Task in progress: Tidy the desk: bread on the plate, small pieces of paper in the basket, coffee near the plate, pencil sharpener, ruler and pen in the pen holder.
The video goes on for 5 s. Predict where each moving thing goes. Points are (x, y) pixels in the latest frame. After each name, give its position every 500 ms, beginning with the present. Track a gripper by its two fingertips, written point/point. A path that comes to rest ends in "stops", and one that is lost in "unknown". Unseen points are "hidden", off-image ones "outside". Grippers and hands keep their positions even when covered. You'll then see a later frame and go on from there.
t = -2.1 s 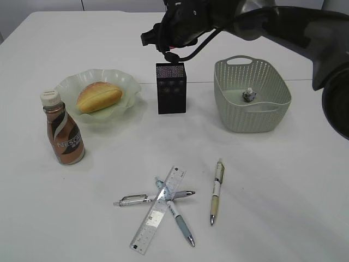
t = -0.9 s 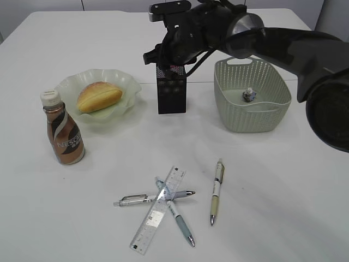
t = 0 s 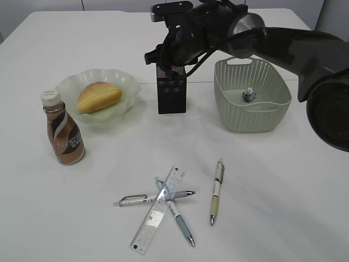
robot's right gripper: (164, 64)/(179, 60) (164, 64)/(179, 61) (166, 67)/(182, 64) (166, 67)/(183, 64) (166, 64)/(183, 60) (166, 65)/(185, 62) (166, 65)/(185, 63) (170, 57)/(190, 54) (189, 75)/(212, 71) (188, 44)/(214, 43) (202, 26)/(232, 27)

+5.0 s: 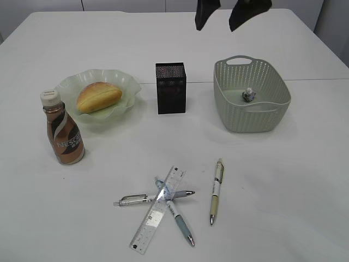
robot's left gripper: outside (10, 162)/(33, 174) (96, 154)/(118, 167) (135, 153)/(155, 164) (162, 158)/(182, 170) (170, 160)/(189, 171) (171, 167)/(190, 179) (172, 165)/(191, 175) (168, 162)/(187, 172) (168, 167)/(187, 177) (168, 169)/(187, 179)
robot's right gripper: (202, 26)/(232, 27) (244, 68)/(276, 66) (292, 143)/(327, 135) (287, 147)/(319, 138) stops

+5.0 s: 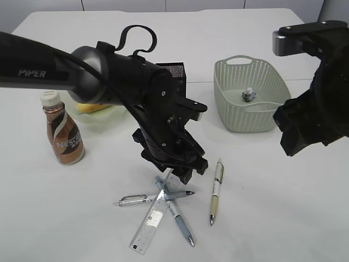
clear plastic ruler: (158, 210) (158, 210) (158, 210) (157, 210) (153, 211) (151, 210) (152, 204) (157, 172) (162, 141) (173, 110) (180, 81)
robot's left gripper: (168, 169)/(187, 179) (169, 168)/(188, 178) (170, 168)/(188, 178) (169, 174)/(188, 184) (170, 179)/(185, 186) (173, 179)/(184, 185) (173, 177)/(184, 182) (177, 158)/(189, 163) (183, 113)/(195, 118) (193, 81)/(204, 87) (196, 45)/(208, 50)

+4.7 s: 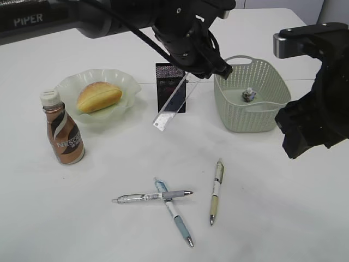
clear plastic ruler: (178, 98) (181, 72) (185, 45) (183, 36) (177, 50) (176, 59) (175, 58) (175, 58) (174, 65) (174, 75) (174, 76)
robot's left gripper: (198, 67)/(209, 74) (189, 33)/(201, 37) outside outside (182, 9)/(192, 11) (178, 14)/(188, 15) (177, 15)/(188, 15) (175, 14)/(189, 15) (169, 15)/(183, 16) (133, 7)/(150, 9) (86, 21)/(106, 22)
robot's right gripper: (290, 152)/(321, 142) (290, 152)/(321, 142) (290, 152)/(321, 142) (290, 152)/(321, 142) (290, 152)/(321, 142) (290, 151)/(322, 142) (291, 151)/(322, 142) (291, 151)/(322, 142) (291, 151)/(322, 142) (297, 155)/(328, 144) (293, 130)/(324, 120)

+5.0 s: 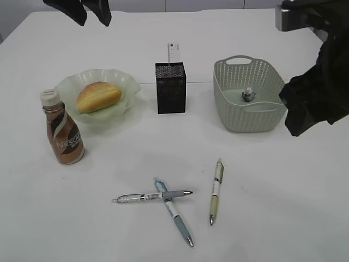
robot's left gripper: (87, 20)/(107, 20) (33, 7)/(54, 4) outside outside outside outside stops
robot's right gripper: (292, 129)/(324, 119) (286, 133)/(314, 121) (260, 153)/(280, 132) (196, 171)/(204, 145) (145, 159)/(154, 135) (145, 185)/(149, 161) (131, 203)/(137, 180) (143, 211)/(145, 188) (144, 205)/(145, 182) (145, 209)/(146, 186) (148, 205)/(149, 187)

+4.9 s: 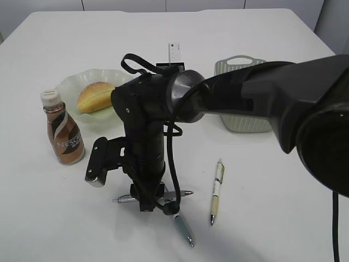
clear pen with grey grip: (153, 197) (153, 197) (150, 188) (148, 179) (151, 141) (154, 104) (172, 81) (177, 55) (172, 19) (171, 6) (171, 9)
robot's right gripper: (148, 205)/(149, 187) (148, 205)/(149, 187) (148, 199)/(149, 193) (139, 182)/(142, 177) (113, 131)/(119, 128) (137, 102)/(143, 101) (175, 81)/(180, 79) (173, 64)/(178, 61) (161, 4)/(167, 1) outside outside

